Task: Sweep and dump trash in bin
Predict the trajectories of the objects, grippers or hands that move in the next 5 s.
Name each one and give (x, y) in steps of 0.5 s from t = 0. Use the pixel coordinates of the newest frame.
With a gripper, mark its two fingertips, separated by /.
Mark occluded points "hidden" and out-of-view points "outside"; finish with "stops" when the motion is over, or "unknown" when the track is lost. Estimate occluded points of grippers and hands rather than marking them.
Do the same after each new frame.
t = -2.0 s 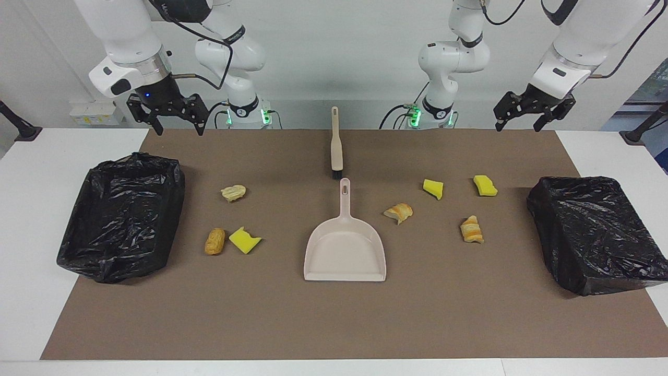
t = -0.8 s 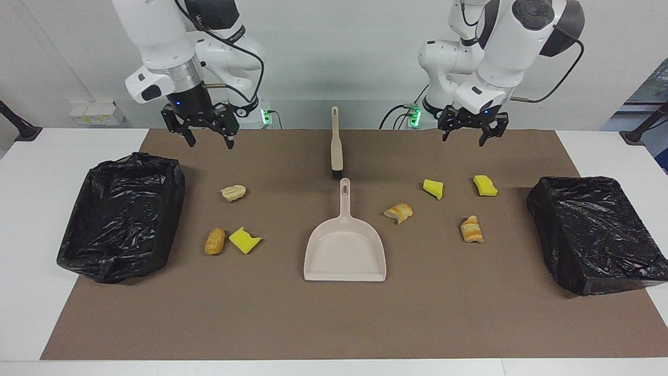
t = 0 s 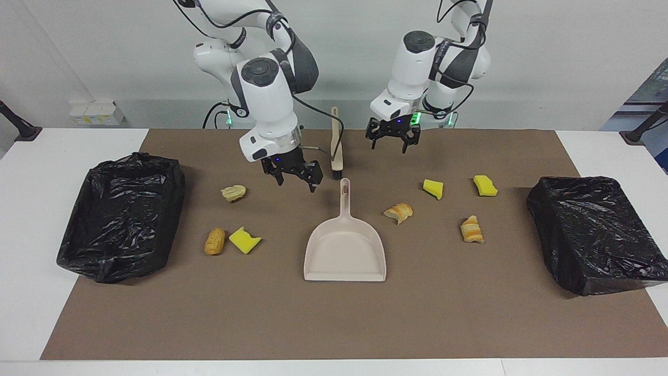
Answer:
beige dustpan: (344, 243) (344, 243) (344, 243) (339, 243) (322, 244) (326, 245) (327, 246) (319, 244) (319, 232) (320, 214) (316, 205)
beige hand brush: (336, 146) hidden hidden hidden hidden hidden hidden (366, 161) (401, 171) (458, 188) (508, 197)
robot's left gripper: (374, 148)/(402, 152) (336, 131)/(360, 135) (323, 119)/(347, 124) (322, 120)/(346, 124) (325, 123)/(342, 126) (326, 128)/(340, 129) (330, 128)/(336, 129) (341, 130)/(348, 129) (380, 150)/(386, 147) (437, 172)/(442, 167) (492, 176)/(499, 174)
robot's right gripper: (283, 184)/(312, 190) (319, 191)/(346, 200) (329, 195)/(355, 205) (326, 191)/(348, 197) (331, 194)/(341, 197) (331, 195)/(341, 197) (328, 195)/(339, 195) (286, 194)/(297, 190) (271, 198)/(279, 190) (276, 189)/(281, 181) (267, 189)/(270, 181)

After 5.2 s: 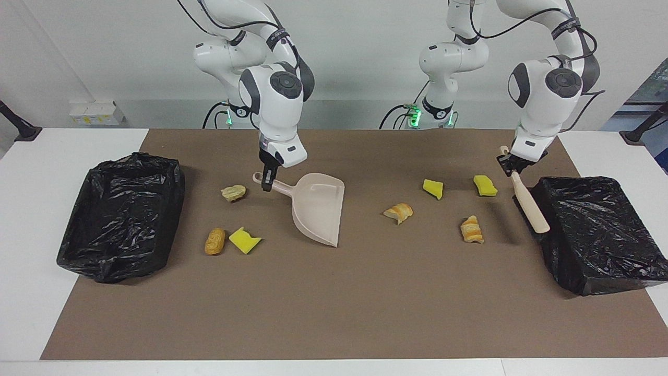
beige hand brush: (526, 197) (514, 183) (473, 190) (436, 196) (397, 201) (366, 200) (337, 194) (350, 189) (416, 212) (476, 226) (467, 230)
small yellow sponge piece: (433, 188) (433, 188) (433, 188) (404, 186) (369, 182) (359, 177) (358, 171) stops
yellow sponge chunk: (484, 186) (484, 186) (456, 188) (420, 191) (382, 193) (356, 189) (337, 181) (328, 181) stops
golden croissant piece: (399, 213) (399, 213) (399, 213) (394, 214) (384, 217) (353, 218) (321, 212) stops
striped croissant piece: (472, 230) (472, 230) (472, 230) (465, 235) (459, 238) (459, 238) (459, 238) (459, 238) (459, 238) (459, 238) (442, 237)
robot's left gripper: (509, 175)/(517, 173) (500, 163)/(507, 161) (456, 167)/(463, 165) (418, 174)/(425, 173) (383, 177)/(389, 176) (352, 177)/(359, 176) (328, 168)/(335, 168) (335, 161)/(342, 162) (400, 183)/(408, 181) (467, 199)/(475, 198) (462, 206)/(469, 206)

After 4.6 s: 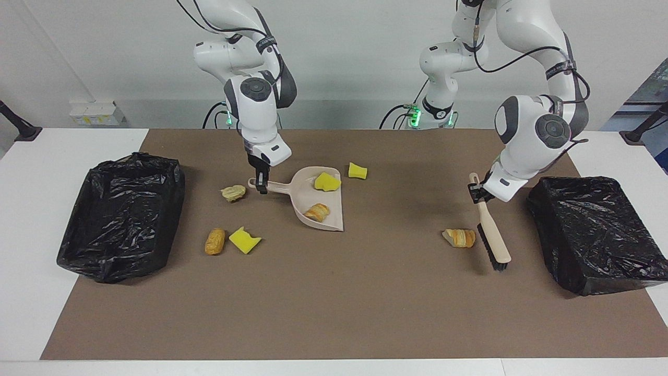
beige hand brush: (491, 229) (459, 231) (388, 210) (340, 189) (343, 177) (358, 149) (358, 155) (354, 165) (340, 180) (338, 176) (342, 173)
small yellow sponge piece: (358, 171) (358, 171) (358, 171) (358, 171) (358, 171) (358, 171) (355, 174) (348, 181) (333, 200) (328, 202) (327, 205)
golden croissant piece: (317, 212) (317, 212) (317, 212) (306, 198) (305, 196) (305, 196) (304, 195) (304, 194) (304, 194) stops
striped croissant piece: (459, 238) (436, 237) (370, 232) (321, 211) (322, 209) (323, 209) (322, 208) (321, 207) (320, 210) (317, 213) (315, 216)
robot's left gripper: (475, 201)/(483, 201) (448, 205)/(456, 205) (381, 184)/(388, 185) (341, 160)/(348, 162) (335, 151)/(342, 151) (335, 135)/(340, 131) (337, 136)/(341, 132) (337, 149)/(342, 147) (325, 161)/(331, 160) (325, 152)/(332, 151) (334, 145)/(341, 145)

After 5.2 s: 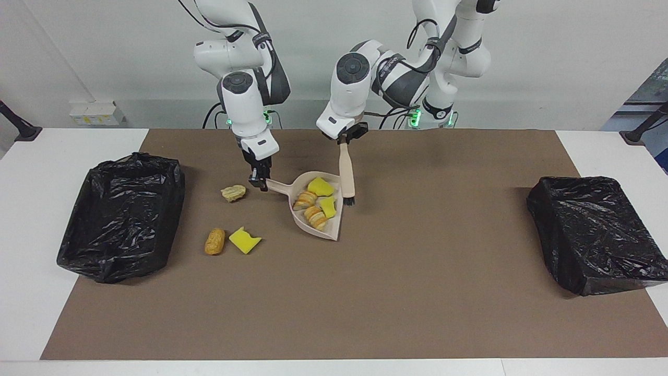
beige dustpan: (310, 202) (307, 204) (266, 211) (205, 209) (163, 200) (132, 193) (111, 191) (89, 190) (70, 188) (58, 185) (74, 189)
beige hand brush: (345, 171) (368, 180) (366, 184) (343, 174) (332, 160) (331, 154) stops
small yellow sponge piece: (328, 207) (321, 209) (280, 217) (220, 216) (181, 205) (152, 198) (132, 196) (127, 201) (135, 206) (146, 202) (149, 202)
yellow sponge chunk: (320, 187) (315, 187) (281, 192) (224, 191) (182, 182) (152, 175) (132, 174) (120, 176) (118, 182) (122, 190) (123, 192)
golden croissant piece: (305, 201) (296, 200) (257, 204) (196, 203) (154, 194) (123, 189) (101, 187) (89, 187) (99, 192) (128, 201) (135, 204)
striped croissant piece: (315, 217) (306, 219) (260, 230) (198, 231) (161, 221) (131, 214) (110, 211) (93, 211) (96, 217) (119, 226) (124, 229)
robot's left gripper: (339, 143)/(346, 143) (357, 151)/(365, 150) (356, 156)/(364, 155) (335, 151)/(342, 150) (323, 137)/(330, 137) (322, 133)/(328, 132) stops
robot's right gripper: (265, 191)/(268, 184) (256, 186)/(260, 179) (214, 184)/(221, 177) (147, 180)/(157, 172) (95, 174)/(103, 165) (65, 166)/(73, 157) (36, 169)/(45, 160) (18, 167)/(27, 158) outside outside outside/(4, 144)

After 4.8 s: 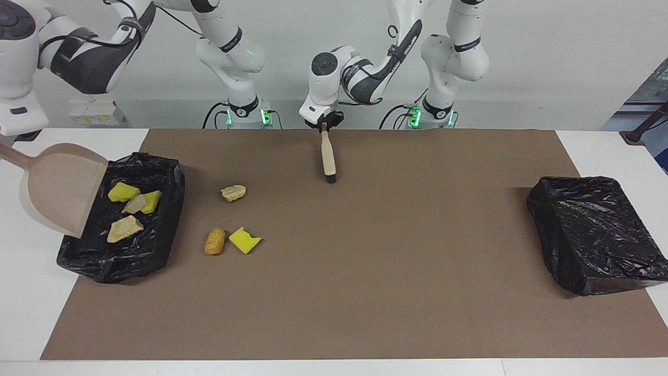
beige dustpan: (60, 186) (90, 192) (124, 199) (170, 210) (221, 214) (254, 213) (288, 214) (330, 230) (340, 234) stops
robot's left gripper: (319, 132)/(325, 131) (321, 134)/(327, 133) (325, 136)/(332, 135) (321, 140)/(345, 137) (333, 134)/(358, 132) (365, 143)/(392, 143) (403, 148)/(430, 151) (410, 149)/(438, 152) stops
robot's right gripper: outside (18, 160)/(25, 149) (59, 163)/(70, 154) (117, 158)/(131, 152) (197, 155)/(210, 153) (272, 161)/(284, 160) (317, 171)/(328, 171) (338, 185)/(353, 185) (324, 157)/(351, 159) (323, 131)/(348, 132) (319, 131)/(338, 132)

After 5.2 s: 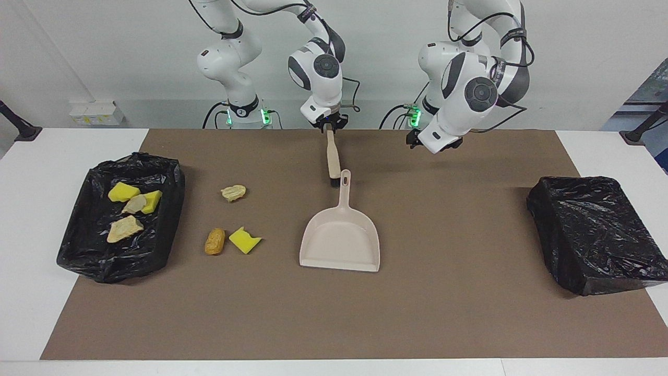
beige dustpan: (340, 234) (340, 234) (340, 234) (340, 234) (340, 234) (340, 234) (338, 234) (332, 227) (327, 214) (331, 209) (326, 206)
beige hand brush: (333, 156) (330, 147) (295, 154) (255, 173) (229, 194) (194, 225) (195, 241) (199, 250) (193, 250) (202, 243) (228, 238)
brown bread roll: (215, 241) (215, 241) (215, 241) (215, 241) (215, 241) (215, 241) (215, 241) (215, 241) (215, 241) (220, 238) (240, 231)
notched yellow sponge piece: (244, 240) (244, 240) (244, 240) (244, 240) (244, 240) (244, 240) (244, 240) (244, 240) (244, 240) (245, 240) (259, 239)
robot's left gripper: (412, 147)/(440, 150) (407, 149)/(434, 152) (381, 159)/(409, 164) (352, 177)/(379, 183) (334, 181)/(360, 187) (334, 184)/(355, 188) (337, 186)/(347, 188) (344, 174)/(353, 177) (351, 167)/(359, 172) (364, 169)/(372, 175) (363, 169)/(369, 176)
robot's right gripper: (323, 132)/(335, 132) (328, 122)/(335, 122) (292, 124)/(300, 124) (220, 153)/(229, 152) (180, 187)/(190, 185) (172, 205)/(183, 203) (176, 221)/(186, 217) (167, 228)/(177, 224) (176, 222)/(185, 220) (188, 212)/(197, 210) (220, 210)/(228, 207)

